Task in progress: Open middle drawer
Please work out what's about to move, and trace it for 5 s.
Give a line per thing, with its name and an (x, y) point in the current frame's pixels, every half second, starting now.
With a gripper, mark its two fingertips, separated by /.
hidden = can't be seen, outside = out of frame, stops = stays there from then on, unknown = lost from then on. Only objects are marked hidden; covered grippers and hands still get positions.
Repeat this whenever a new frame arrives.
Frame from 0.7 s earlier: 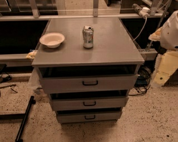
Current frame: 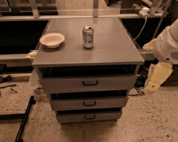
robot gripper: (143, 48)/(147, 93) (139, 57)/(144, 100) (135, 65)/(141, 108) (126, 78)/(132, 117) (117, 90)/(123, 126) (117, 89)/(122, 124) (115, 92)/(120, 126) (112, 96)/(118, 128) (111, 96)/(116, 126) (109, 95)/(113, 123) (108, 93)/(112, 121)

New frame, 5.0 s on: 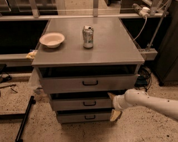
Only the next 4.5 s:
gray drawer with black handle: (89, 100) (89, 100) (89, 100) (89, 100) (89, 100) (89, 100) (89, 101) (89, 105) (89, 109) (90, 112)
robot gripper: (108, 93)/(112, 121) (107, 92)/(110, 119) (105, 92)/(109, 118) (105, 92)/(108, 118) (104, 93)/(108, 118) (104, 95)/(109, 120) (105, 97)/(110, 122) (107, 101)/(114, 126) (109, 105)/(117, 130) (110, 108)/(119, 133)

